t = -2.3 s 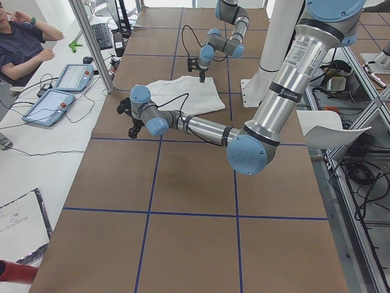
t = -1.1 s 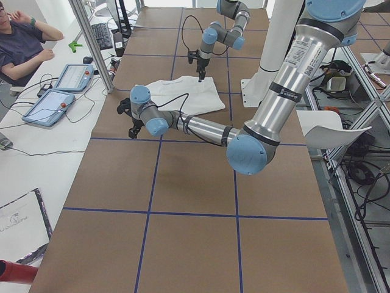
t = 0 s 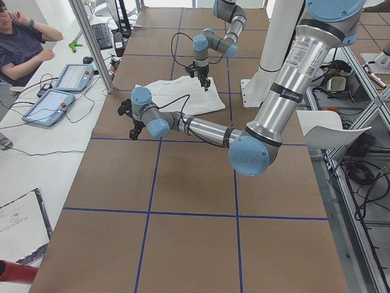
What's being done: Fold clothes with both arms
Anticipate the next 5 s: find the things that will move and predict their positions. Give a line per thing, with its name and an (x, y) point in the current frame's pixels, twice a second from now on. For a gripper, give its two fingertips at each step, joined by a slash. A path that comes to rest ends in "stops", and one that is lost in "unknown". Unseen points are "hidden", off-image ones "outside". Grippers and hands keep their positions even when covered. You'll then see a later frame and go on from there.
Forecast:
robot's right gripper: (206, 91)/(202, 87) (206, 90)/(203, 87) (204, 90)/(202, 87) (204, 91)/(202, 89) (205, 91)/(203, 89) (205, 88)/(205, 88) (207, 81)/(207, 81) (207, 77)/(206, 76) (199, 80)/(195, 73) (182, 90)/(180, 82) (173, 93)/(172, 85)

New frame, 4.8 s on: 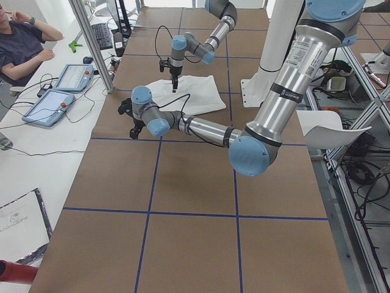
robot's left gripper: (136, 137)/(146, 125) (136, 137)/(146, 125) (136, 137)/(146, 125) (136, 137)/(146, 125) (136, 137)/(146, 125) (136, 137)/(146, 125) (136, 136)/(146, 124) (154, 126)/(160, 113) (185, 114)/(188, 100) (207, 112)/(206, 99) (215, 110)/(214, 98)
robot's right gripper: (174, 92)/(173, 84) (171, 92)/(171, 88) (170, 90)/(170, 90) (169, 89)/(169, 89) (166, 85)/(166, 85) (165, 84)/(165, 84) (163, 81)/(163, 77) (169, 72)/(169, 65) (181, 61)/(182, 56) (186, 61)/(187, 55) (186, 61)/(187, 56)

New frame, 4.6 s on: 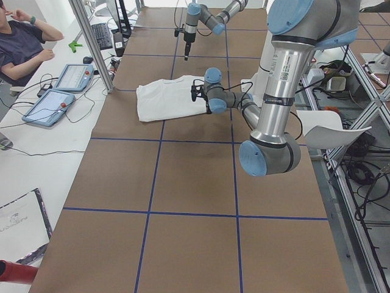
robot's left gripper: (208, 112)/(207, 99) (216, 110)/(214, 98) (217, 109)/(216, 98) (218, 109)/(216, 100) (218, 110)/(217, 100) (219, 110)/(218, 101) (219, 110)/(218, 102) (218, 105)/(218, 105) (218, 103)/(218, 103) stops
robot's right gripper: (186, 61)/(187, 55) (186, 61)/(187, 56) (186, 61)/(187, 56) (187, 61)/(188, 56) (187, 61)/(188, 56) (187, 61)/(188, 56) (187, 62)/(188, 56) (188, 63)/(189, 57) (198, 70)/(202, 66) (206, 77)/(212, 73) (208, 79)/(215, 75)

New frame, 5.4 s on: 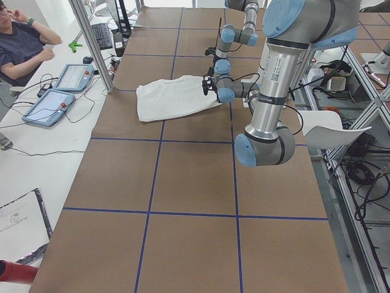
white shirt: (178, 99) (178, 99) (178, 99) (178, 99) (180, 96) (185, 94) (190, 92) (195, 91) (190, 92) (185, 94) (182, 95)
robot's left gripper: (218, 101)/(218, 101) (218, 101)/(218, 101) (218, 101)/(218, 101) (218, 101)/(218, 100) (220, 96)/(220, 96) (223, 90)/(223, 89) (228, 81)/(228, 81) (215, 82)/(215, 82) (194, 88)/(194, 88) (179, 96)/(179, 96) (170, 102)/(170, 102)
robot's right gripper: (209, 80)/(216, 76) (209, 81)/(214, 78) (208, 81)/(211, 79) (208, 79)/(209, 79) (210, 74)/(210, 74) (220, 65)/(221, 65) (228, 56)/(229, 56) (221, 57)/(221, 57) (200, 62)/(200, 61) (181, 69)/(182, 69) (172, 76)/(172, 76)

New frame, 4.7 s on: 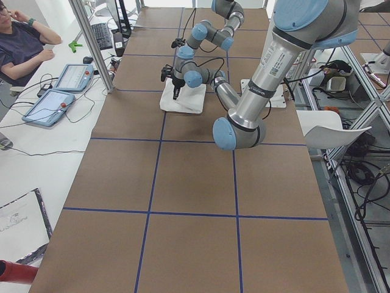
robot's left gripper: (174, 99)/(174, 99) (169, 102)/(169, 102) (165, 101)/(165, 101) (160, 102)/(162, 98) (163, 106)/(167, 95) (162, 106)/(168, 96) (155, 108)/(163, 97) stops
robot's right gripper: (176, 73)/(176, 73) (171, 77)/(172, 76) (172, 77)/(172, 76) (169, 74)/(171, 72) (167, 69)/(174, 62) (165, 73)/(171, 66) (165, 81)/(170, 75) (167, 81)/(173, 75) (169, 81)/(177, 75) (170, 80)/(176, 76) (172, 78)/(172, 78)

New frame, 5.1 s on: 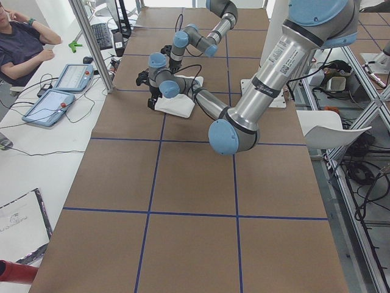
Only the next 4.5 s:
white shirt: (179, 96) (178, 96) (178, 95) (177, 95) (176, 94) (173, 93) (170, 93) stops
robot's left gripper: (153, 109)/(160, 98) (153, 109)/(160, 98) (153, 109)/(160, 98) (153, 109)/(161, 98) (153, 110)/(161, 99) (153, 110)/(161, 100) (153, 110)/(161, 99) (154, 109)/(161, 98) (150, 111)/(158, 100) (140, 120)/(152, 111)
robot's right gripper: (171, 77)/(171, 77) (165, 78)/(165, 78) (161, 80)/(164, 78) (160, 78)/(168, 71) (172, 83)/(177, 75) (176, 89)/(180, 79) (168, 89)/(171, 79) (155, 84)/(159, 75) (154, 65)/(156, 56) (167, 31)/(166, 23)

